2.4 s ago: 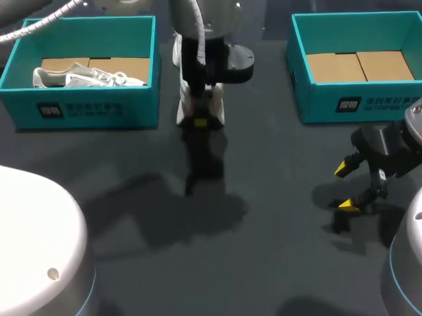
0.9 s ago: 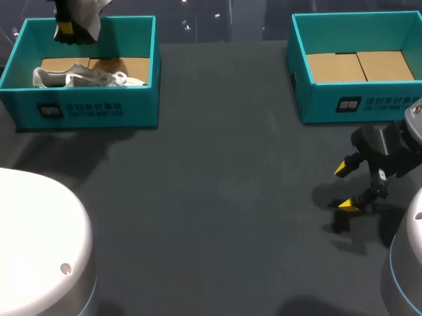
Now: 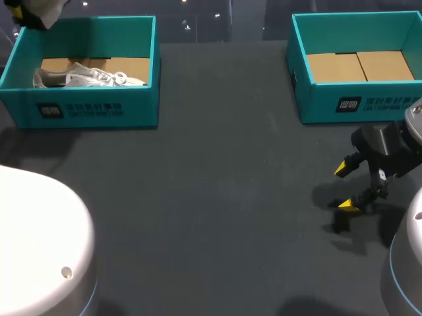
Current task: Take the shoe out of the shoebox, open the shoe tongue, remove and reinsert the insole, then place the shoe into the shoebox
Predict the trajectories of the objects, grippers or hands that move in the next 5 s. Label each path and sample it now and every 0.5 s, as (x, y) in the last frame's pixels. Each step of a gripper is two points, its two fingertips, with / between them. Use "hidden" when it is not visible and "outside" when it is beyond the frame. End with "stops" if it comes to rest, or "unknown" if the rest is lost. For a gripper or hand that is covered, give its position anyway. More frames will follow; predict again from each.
beige sneaker: (47, 0) (54, 0) (61, 0) (72, 9) (77, 17) (82, 26) (87, 35) (88, 38) (92, 43) (98, 50) (98, 54)
robot's left gripper: (21, 13)/(17, 16) (18, 15)/(12, 17) (9, 5)/(3, 6) (14, 14)/(8, 13) (19, 17)/(13, 16) (27, 27)/(21, 26) (33, 32)/(27, 31) (34, 35)/(28, 34) (41, 40)/(35, 39) (48, 47)/(43, 46) (52, 53)/(46, 52)

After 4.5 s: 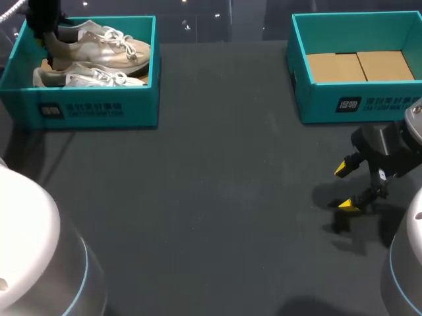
robot's left gripper: (48, 47)/(43, 46) (52, 53)/(46, 52) (52, 58)/(47, 57) (56, 60)/(46, 58) (65, 51)/(36, 48) (61, 42)/(30, 41) (47, 48)/(13, 47) (39, 61)/(4, 60) (42, 72)/(8, 72) (49, 79)/(16, 79) (51, 87)/(23, 87)

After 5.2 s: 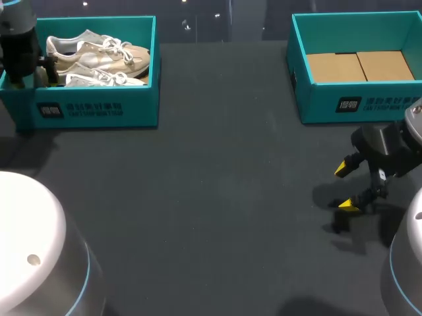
white and navy sneaker: (89, 87) (89, 87) (89, 87) (85, 78) (79, 71) (75, 68) (72, 57) (71, 51) (71, 50) (71, 49) (79, 61)
robot's left gripper: (52, 90)/(25, 90) (49, 94)/(32, 94) (43, 93)/(35, 93) (36, 85)/(29, 85) (28, 75)/(22, 75) (24, 71)/(18, 70) (19, 56)/(14, 56) (9, 40)/(4, 40) (3, 38)/outside (3, 45)/outside (12, 59)/(7, 59)

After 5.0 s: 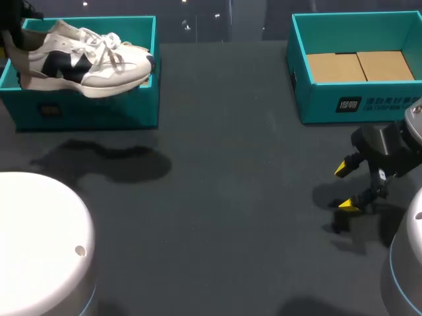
white and navy sneaker: (79, 61) (112, 105) (115, 109) (148, 140) (181, 171) (209, 194) (222, 202) (227, 206) stops
robot's left gripper: (12, 59)/(7, 59) (40, 99)/(35, 98) (43, 103)/(37, 102) (85, 139)/(80, 138) (116, 159)/(111, 158) (145, 170)/(140, 170) (162, 178)/(157, 178) (168, 183)/(163, 183) (174, 185)/(161, 183) (187, 181)/(151, 178) (174, 159)/(134, 163)

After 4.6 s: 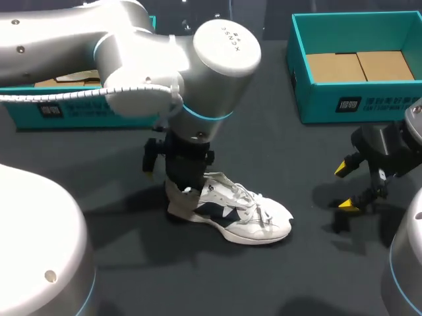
robot's left gripper: (187, 178)/(151, 176) (166, 155)/(125, 161) (136, 152)/(92, 157) (130, 144)/(91, 157) (122, 144)/(88, 164) (122, 156)/(98, 179) (117, 156)/(100, 185) (119, 158)/(106, 189) (119, 168)/(109, 201) (124, 173)/(113, 204) (137, 174)/(126, 204)

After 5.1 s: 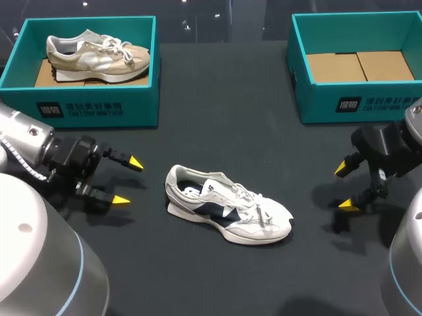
robot's left gripper: (140, 173)/(128, 203) (150, 171)/(138, 199) (158, 173)/(144, 201) (163, 174)/(149, 202) (170, 174)/(156, 203) (175, 176)/(160, 204) (182, 177)/(167, 205) (185, 178)/(171, 205) (191, 182)/(176, 209) (194, 183)/(180, 211) (194, 187)/(182, 211)

